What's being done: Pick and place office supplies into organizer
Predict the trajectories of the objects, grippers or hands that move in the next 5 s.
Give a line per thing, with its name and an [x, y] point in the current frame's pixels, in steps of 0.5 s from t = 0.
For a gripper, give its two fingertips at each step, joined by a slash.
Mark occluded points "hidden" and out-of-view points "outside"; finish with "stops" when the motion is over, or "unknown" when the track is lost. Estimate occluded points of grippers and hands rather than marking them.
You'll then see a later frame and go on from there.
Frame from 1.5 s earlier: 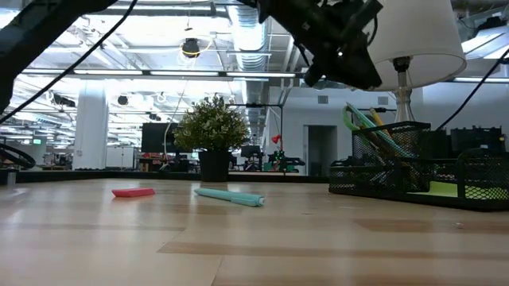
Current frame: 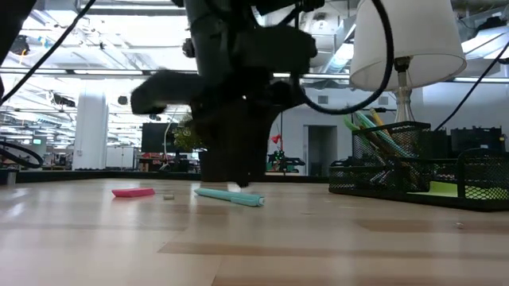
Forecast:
teal pen: [229, 197] [259, 193] [289, 189] [312, 189] [330, 192] [348, 195] [348, 195] [356, 195] [355, 194] [360, 195] [360, 195]
robot's left gripper: [258, 183]/[246, 187] [249, 215]/[237, 221] [269, 211]/[268, 211] [373, 55]/[374, 55] [329, 102]/[329, 98] [311, 172]/[309, 169] [317, 177]/[315, 174] [321, 216]/[320, 215] [315, 221]/[314, 223] [320, 226]/[319, 226] [323, 230]/[323, 232]

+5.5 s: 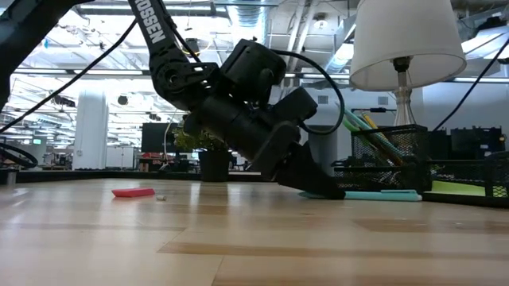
teal pen: [360, 195] [358, 163] [356, 130] [359, 109] [370, 104] [378, 102] [374, 113] [390, 144] stops
yellow pencil: [387, 144] [389, 143] [390, 141] [397, 138] [414, 132] [427, 126] stops
robot's left gripper: [324, 230]/[324, 231] [333, 119]/[334, 119] [331, 64]/[331, 65] [348, 89]/[347, 90] [360, 83]/[359, 84] [364, 89]/[363, 91] [369, 92]/[363, 98] [367, 53]/[365, 60] [248, 49]/[251, 49] [199, 32]/[201, 27] outside

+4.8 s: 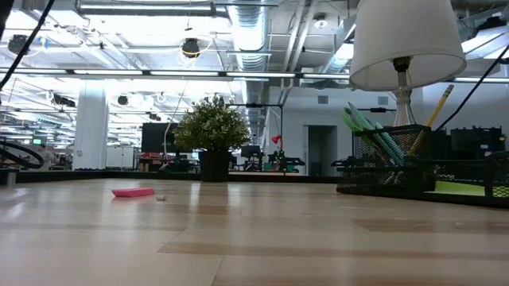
pink eraser: [133, 192] [133, 192] [133, 192] [133, 192] [133, 192] [133, 192] [133, 192] [137, 193] [143, 193] hidden hidden
robot's left gripper: outside outside outside outside [172, 70]/[189, 65] [158, 140]/[174, 139] [149, 186]/[167, 189] [143, 183]/[161, 186] [148, 211]/[162, 214] [124, 194]/[136, 198] [121, 189]/[141, 194]

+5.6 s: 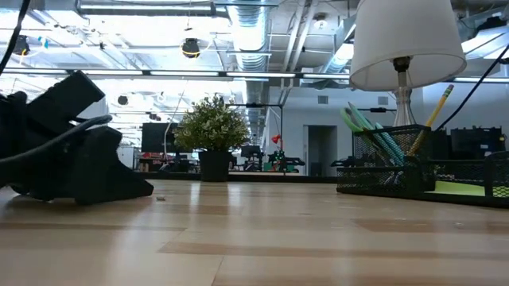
pink eraser: hidden [126, 193] [155, 172] [303, 63] [385, 123] [378, 153] [364, 169] [359, 181] stops
robot's left gripper: [131, 203]/[146, 206] [128, 208]/[136, 210] [161, 177]/[167, 176] [309, 61]/[313, 58] [399, 121]/[403, 122] [378, 155]/[381, 156] [373, 156]/[379, 159] [353, 106]/[359, 100] [268, 18]/[267, 9] outside outside

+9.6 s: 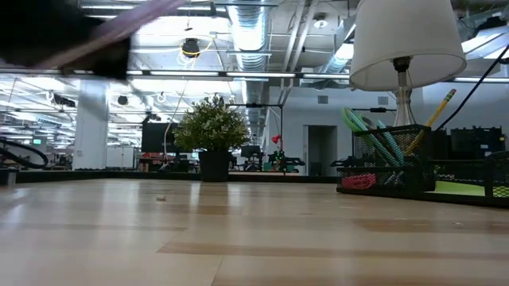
lavender pen: [111, 32] hidden [358, 91] [358, 114] [371, 103] [374, 102] [372, 106] [377, 121] [384, 144] stops
robot's left gripper: [106, 42]/[100, 40] outside [359, 88]/[358, 89] [352, 103]/[351, 105] [368, 96]/[366, 98] [370, 95]/[367, 97] [370, 94]/[364, 99] [381, 86]/[373, 95] [378, 60]/[376, 66] outside outside

